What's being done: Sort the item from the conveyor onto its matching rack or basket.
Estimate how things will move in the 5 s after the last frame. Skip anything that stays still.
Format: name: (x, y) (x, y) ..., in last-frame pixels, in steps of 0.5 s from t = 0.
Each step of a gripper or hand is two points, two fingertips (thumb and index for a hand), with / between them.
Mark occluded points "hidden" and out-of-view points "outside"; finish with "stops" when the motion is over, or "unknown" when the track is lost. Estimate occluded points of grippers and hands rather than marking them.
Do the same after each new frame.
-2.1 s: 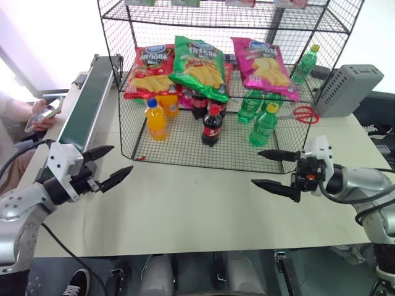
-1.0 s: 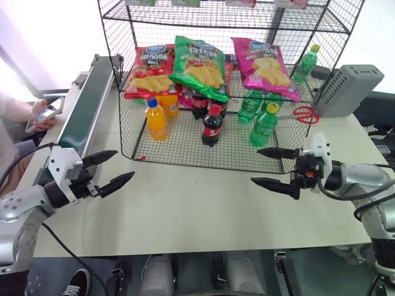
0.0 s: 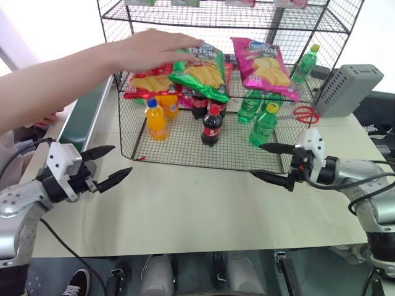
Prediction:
pink chip bag: (264, 67) (264, 67) (162, 60) (105, 45) (104, 38) (100, 57) (97, 76) (92, 95) (81, 115) (66, 145) (58, 169)
left gripper: (115, 147)/(133, 167) (116, 147)/(133, 168) (115, 148)/(131, 169) (113, 149)/(130, 170) (112, 152)/(129, 172) (91, 157)/(111, 178) (70, 162)/(93, 185) (47, 168)/(72, 193) (22, 181)/(41, 207) (31, 177)/(45, 196) (42, 172)/(52, 186)
right gripper: (259, 146)/(249, 171) (260, 146)/(251, 171) (260, 144)/(249, 168) (258, 143)/(247, 167) (254, 142)/(244, 166) (237, 145)/(229, 170) (220, 148)/(213, 174) (205, 152)/(199, 178) (197, 155)/(193, 181) (199, 154)/(195, 181) (202, 155)/(198, 182)
hand on the left: (46, 100)/(63, 110) outside (60, 92)/(77, 103) (54, 93)/(72, 104) (54, 92)/(73, 102) (53, 92)/(70, 106) (51, 93)/(68, 109) (50, 93)/(65, 112) (49, 93)/(64, 110) (47, 94)/(63, 108) (44, 95)/(63, 106)
hand on the right: (179, 41)/(204, 41) (233, 48)/(252, 46) (180, 18)/(193, 28) (97, 10)/(107, 15) (101, 30)/(104, 37) (74, 73)/(75, 84) (47, 116)/(47, 131) (26, 151)/(25, 169) outside outside outside

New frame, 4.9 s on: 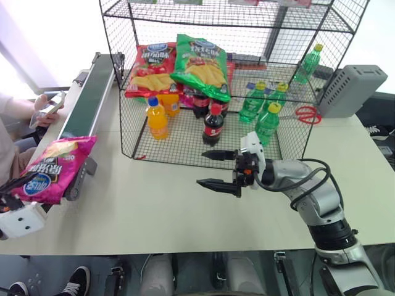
pink chip bag: (54, 170) (73, 166) (91, 162) (125, 165) (160, 157) (163, 154) (165, 152) (172, 152) (213, 129) (262, 99) (296, 79)
left gripper: (38, 173)/(48, 188) (58, 169)/(67, 175) (78, 164)/(86, 162) (109, 162)/(115, 158) (135, 149)/(141, 145) (141, 144)/(147, 140) (142, 141)/(148, 137) (148, 136)/(154, 132) (154, 134)/(161, 138) (161, 131)/(168, 143) (168, 128)/(177, 147)
right gripper: (201, 154)/(196, 181) (205, 158)/(203, 184) (209, 162)/(210, 187) (212, 170)/(217, 193) (210, 175)/(213, 197) (201, 165)/(197, 187) (207, 165)/(208, 184) (201, 170)/(199, 191) (229, 152)/(227, 160) (264, 121)/(262, 127) (292, 99)/(289, 103)

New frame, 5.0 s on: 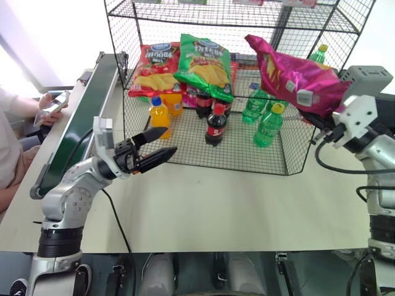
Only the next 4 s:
pink chip bag: (296, 79) (269, 78) (276, 66) (268, 69) (268, 69) (264, 64) (263, 62) (265, 64) (267, 65)
left gripper: (168, 128)/(177, 147) (175, 133)/(186, 152) (175, 135)/(187, 154) (173, 138)/(186, 156) (174, 139)/(187, 157) (177, 140)/(190, 159) (178, 139)/(192, 158) (160, 140)/(175, 158) (122, 142)/(141, 160)
right gripper: (292, 99)/(289, 103) (288, 78)/(285, 83) (297, 61)/(293, 69) (312, 53)/(287, 77) (304, 62)/(285, 87) (288, 78)/(283, 88) (286, 75)/(278, 88) (280, 92)/(268, 113) (261, 133)/(253, 159)

